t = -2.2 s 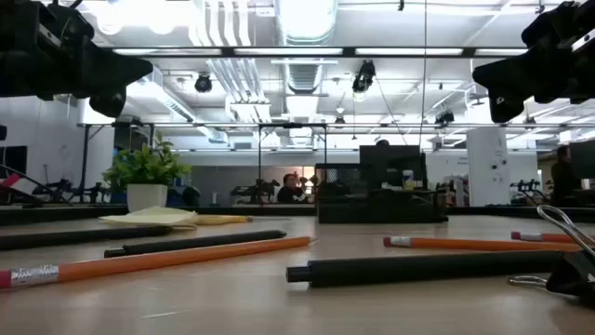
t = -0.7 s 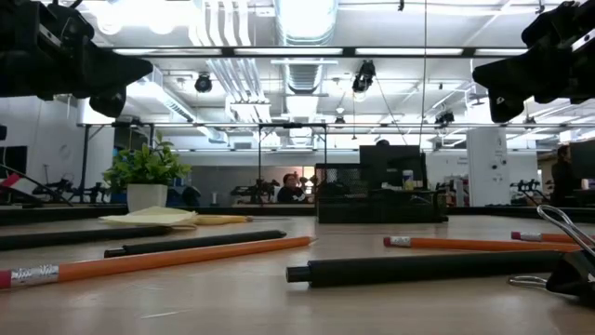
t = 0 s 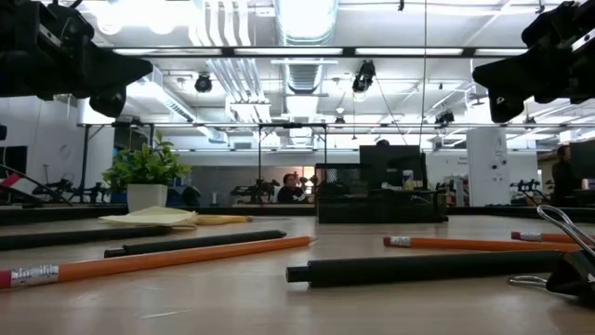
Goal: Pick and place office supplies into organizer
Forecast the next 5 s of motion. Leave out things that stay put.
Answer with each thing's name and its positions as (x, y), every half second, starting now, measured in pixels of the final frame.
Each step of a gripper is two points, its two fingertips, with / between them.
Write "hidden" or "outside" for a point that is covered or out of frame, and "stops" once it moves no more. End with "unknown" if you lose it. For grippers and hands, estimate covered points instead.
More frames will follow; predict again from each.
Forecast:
robot's left gripper: (150, 73)/(150, 73) (150, 73)/(150, 73) (150, 73)/(150, 73) (151, 39)/(151, 39) (149, 25)/(149, 25) outside outside outside outside outside outside
robot's right gripper: (473, 74)/(472, 75) (463, 83)/(462, 84) (463, 82)/(462, 84) (461, 55)/(461, 57) (462, 46)/(461, 49) (462, 11)/(459, 30) outside/(455, 13) outside outside outside outside/(502, 27)

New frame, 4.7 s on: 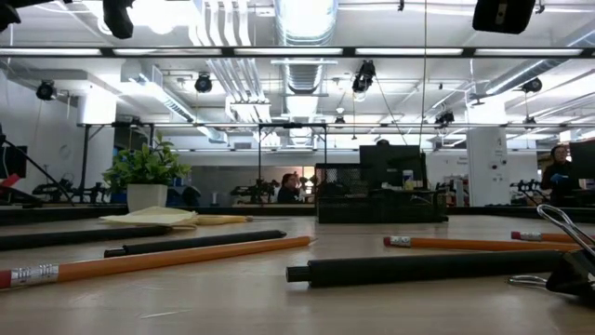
robot's right gripper: outside (510, 20)/(502, 46) (534, 81)/(521, 101) (534, 164)/(516, 170) (569, 201)/(553, 206) (533, 211)/(523, 215) (529, 236)/(520, 236) (534, 247)/(525, 247) (548, 249)/(538, 249) (552, 256)/(546, 255) (552, 258)/(550, 257)

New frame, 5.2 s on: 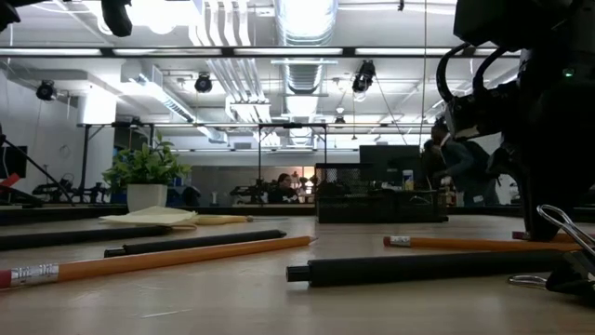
orange pencil with eraser: (573, 238) (575, 238) (579, 231) (581, 218) (566, 184) (527, 156) (506, 156) (472, 152) (420, 142) (382, 132) (356, 116)
robot's right gripper: (552, 258)/(552, 258) (555, 256)/(555, 256) (581, 246)/(581, 246) (562, 228)/(561, 228) (531, 187)/(530, 188) (451, 148)/(451, 149) (410, 130)/(410, 130) (383, 117)/(383, 117) (352, 104)/(352, 104) (328, 93)/(329, 93) (319, 73)/(320, 74)

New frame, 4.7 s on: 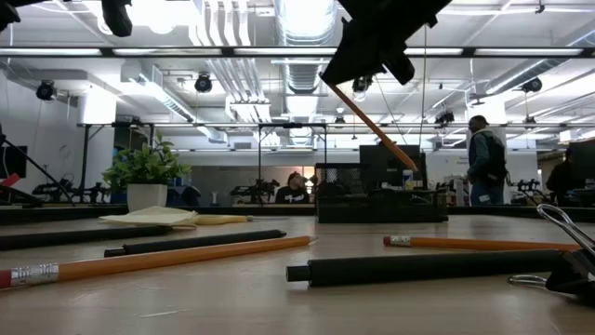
orange pencil with eraser: (368, 122) (348, 112) (331, 104) (322, 100) (322, 100) (324, 104) (330, 108) (336, 112) (334, 107) (331, 104) (335, 111)
robot's right gripper: (324, 83)/(325, 83) (314, 70)/(314, 70) (305, 65)/(306, 65) (304, 61)/(304, 61) (307, 67)/(308, 67) (308, 70)/(308, 70) (314, 75)/(314, 75) (319, 79)/(320, 79) (323, 72)/(323, 72) (324, 67)/(324, 67) (330, 77)/(330, 77)

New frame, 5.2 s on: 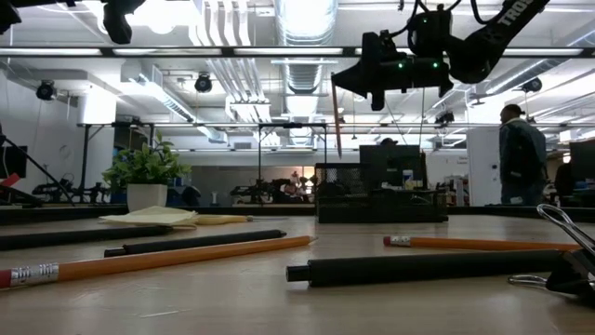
orange pencil with eraser: (337, 115) (342, 128) (336, 137) (333, 140) (331, 143) (328, 147) (320, 152) (318, 160) (319, 164) stops
robot's right gripper: (331, 80)/(331, 80) (331, 93)/(331, 93) (325, 102)/(325, 103) (321, 113)/(321, 113) (319, 113)/(319, 113) (317, 110)/(317, 110) (305, 117)/(305, 117) (304, 121)/(304, 121) (305, 127)/(305, 128) stops

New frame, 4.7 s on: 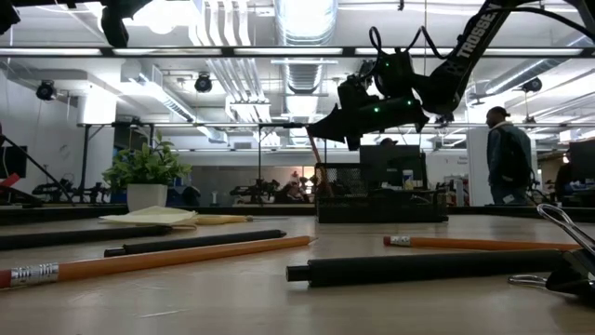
robot's right gripper: (306, 131)/(306, 131) (306, 131)/(306, 131) (305, 130)/(307, 133) (305, 129)/(306, 132) (305, 111)/(305, 115) (305, 80)/(304, 86) (308, 54)/(307, 61) (326, 68)/(326, 75) (342, 53)/(341, 61) (349, 50)/(348, 64) (359, 32)/(358, 53)

